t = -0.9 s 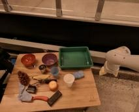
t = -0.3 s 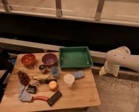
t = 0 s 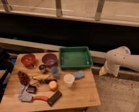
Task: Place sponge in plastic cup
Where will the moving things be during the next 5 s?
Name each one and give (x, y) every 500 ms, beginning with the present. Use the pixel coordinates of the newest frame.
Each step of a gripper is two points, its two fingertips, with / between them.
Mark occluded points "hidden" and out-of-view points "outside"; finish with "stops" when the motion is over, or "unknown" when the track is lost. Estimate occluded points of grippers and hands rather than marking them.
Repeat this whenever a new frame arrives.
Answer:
robot's right gripper: (102, 73)/(117, 74) (102, 73)/(117, 74) (102, 73)/(117, 74) (98, 73)/(113, 74) (89, 72)/(102, 72) (86, 71)/(99, 72) (79, 75)/(91, 73) (77, 74)/(88, 72) (77, 72)/(88, 71) (78, 74)/(86, 73) (80, 75)/(82, 74)

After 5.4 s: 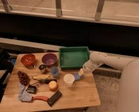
blue sponge: (78, 76) (76, 72) (73, 68) (69, 68) (64, 68) (60, 68) (56, 67) (55, 67) (56, 67) (57, 68) (57, 69)
robot's right gripper: (82, 74)/(83, 74) (85, 69)/(86, 69) (81, 65)/(81, 65) (72, 64)/(72, 64) (71, 65)/(72, 64) (65, 64)/(66, 63) (63, 63)/(63, 62) (62, 62)/(62, 61) (64, 62)/(64, 62) (64, 63)/(65, 63) (62, 65)/(65, 63)

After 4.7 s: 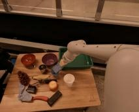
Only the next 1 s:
robot's right gripper: (64, 63)/(65, 63) (60, 66)/(66, 63) (58, 67)/(66, 62)

